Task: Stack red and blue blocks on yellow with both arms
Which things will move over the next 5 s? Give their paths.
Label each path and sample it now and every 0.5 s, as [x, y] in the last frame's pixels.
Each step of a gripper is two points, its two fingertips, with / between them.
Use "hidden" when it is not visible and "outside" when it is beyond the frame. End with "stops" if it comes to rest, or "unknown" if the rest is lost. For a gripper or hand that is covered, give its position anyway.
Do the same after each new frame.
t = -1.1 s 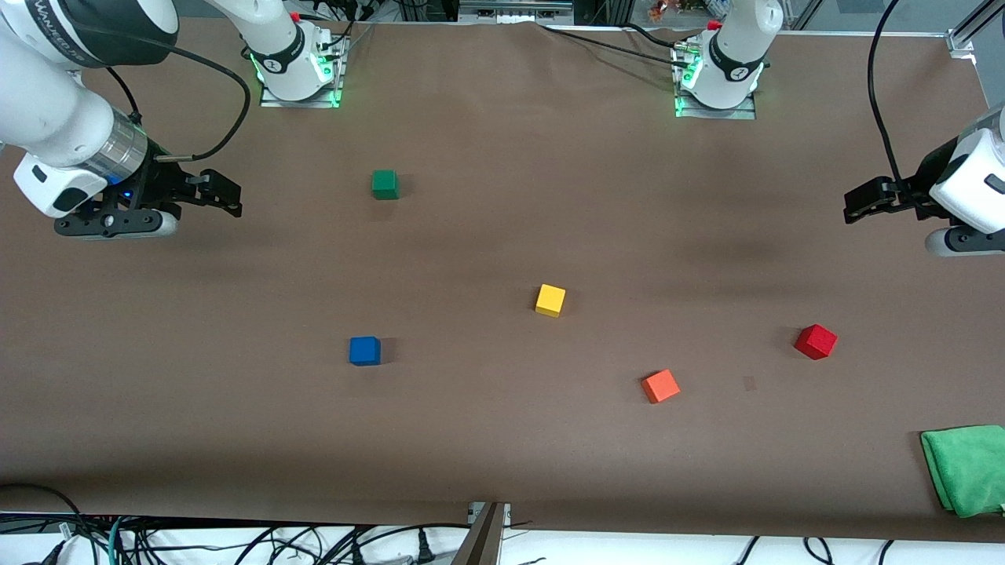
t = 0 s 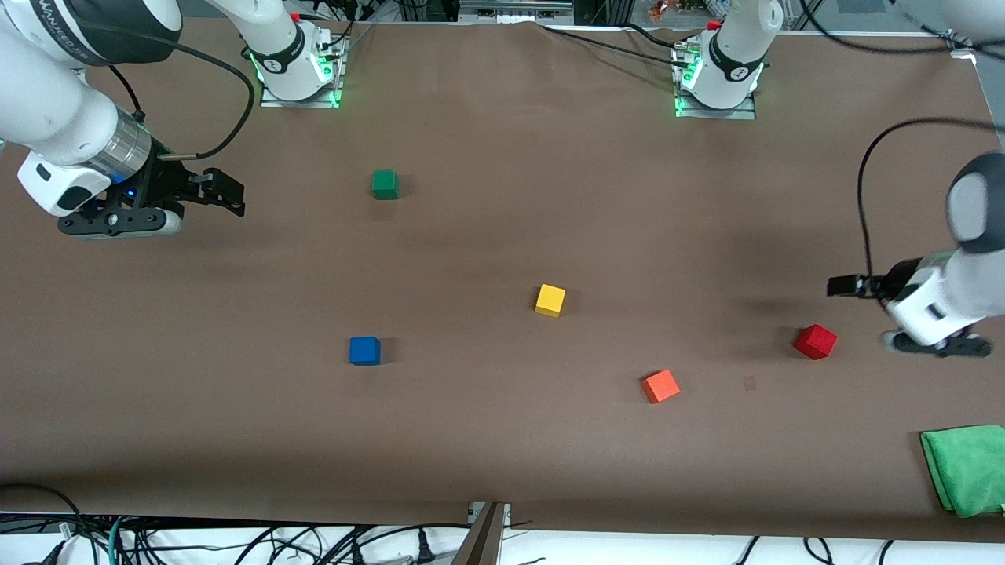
red block: [815, 341] [815, 341] [813, 342] [813, 342] [792, 341] [737, 338] [629, 306] hidden hidden [553, 293] [553, 293]
blue block: [364, 350] [364, 350] [364, 350] [364, 350] [364, 350] [363, 349] [357, 331] [378, 327] [383, 327] stops
robot's left gripper: [827, 292]/[880, 296] [813, 327]/[857, 348] [803, 334]/[843, 357] [803, 328]/[842, 351] [806, 335]/[829, 349] [742, 334]/[766, 348] [622, 301]/[647, 312] [562, 287]/[587, 296] [547, 286]/[571, 295] stops
robot's right gripper: [184, 214]/[239, 212] [191, 214]/[246, 212] [252, 260]/[304, 258] [326, 348]/[370, 346] [346, 354]/[387, 353] [354, 350]/[378, 349] [341, 330]/[369, 330] [368, 322]/[396, 325] [371, 324]/[399, 327] [371, 324]/[399, 328] [380, 321]/[408, 324]

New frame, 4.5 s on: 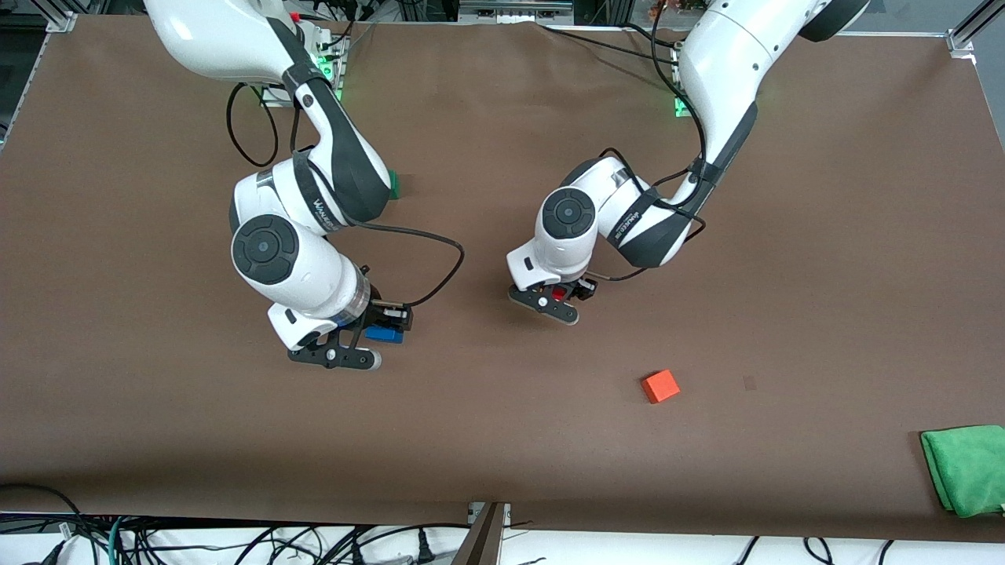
blue block: [385, 328] [390, 326] [396, 323] [401, 321] [411, 317] [423, 312] [450, 305] [528, 286] [553, 283] stops
robot's left gripper: [545, 284]/[568, 294] [544, 284]/[568, 293] [544, 284]/[568, 293] [544, 285]/[568, 294] [543, 287]/[567, 296] [533, 288]/[575, 302] [595, 325]/[644, 331] [734, 308]/[793, 319] [856, 233]/[924, 237] stops
robot's right gripper: [371, 324]/[399, 328] [379, 321]/[407, 324] [383, 319]/[411, 323] [387, 317]/[415, 321] [389, 316]/[418, 320] [390, 316]/[418, 320] [443, 296]/[469, 304] [529, 274]/[552, 286] [548, 274]/[570, 285] [544, 278]/[566, 289] [535, 275]/[573, 294]

